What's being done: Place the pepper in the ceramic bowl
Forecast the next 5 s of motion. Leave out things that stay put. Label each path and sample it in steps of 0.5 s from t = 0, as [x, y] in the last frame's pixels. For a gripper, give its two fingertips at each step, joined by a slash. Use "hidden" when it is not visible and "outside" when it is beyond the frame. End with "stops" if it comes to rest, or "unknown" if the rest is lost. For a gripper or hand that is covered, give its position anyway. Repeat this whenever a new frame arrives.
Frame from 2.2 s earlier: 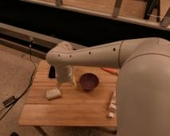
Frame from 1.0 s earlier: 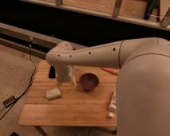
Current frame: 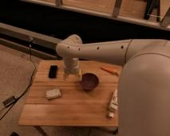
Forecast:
robot's right gripper: [66, 81]/[82, 80] [72, 70]/[87, 71] [78, 61]/[91, 65] [83, 63]/[95, 67] [86, 64]/[97, 70] [91, 65]/[99, 73] [94, 67]/[101, 76] [94, 67]/[101, 76] [94, 68]/[104, 76] [93, 69]/[105, 72] [96, 69]/[108, 68]

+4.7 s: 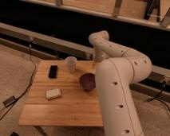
robot's right gripper: [94, 69]/[107, 70] [95, 70]/[108, 68] [100, 73]/[111, 69] [100, 74]/[111, 69] [101, 74]/[111, 69] [100, 75]/[110, 68] [102, 74]/[110, 67] [106, 74]/[114, 67] [107, 75]/[114, 68] [108, 76]/[113, 71] [111, 73]/[111, 73]

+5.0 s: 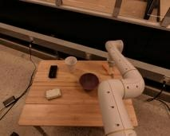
orange pepper: [108, 70] [108, 68] [107, 67] [106, 66] [106, 67] [106, 68] [105, 69] [106, 71] [104, 72] [98, 72] [94, 74]
robot's right gripper: [111, 73]/[111, 73] [111, 71]/[111, 70] [110, 70]/[110, 70] [109, 69]/[110, 68] [110, 69]/[110, 68] [108, 70]/[109, 69] [110, 73]/[110, 72] [112, 75]/[113, 74] [109, 75]/[109, 74] [103, 75]/[103, 74] [98, 77]/[98, 76]

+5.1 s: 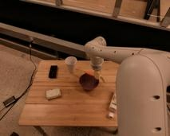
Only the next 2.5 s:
orange pepper: [93, 74] [92, 75] [91, 77] [90, 78] [90, 80] [91, 81]
robot's right gripper: [98, 78]/[98, 77] [97, 78]/[97, 77] [96, 80]/[96, 79] [95, 85]/[97, 79] [94, 88]/[97, 77] [95, 87]/[98, 77]

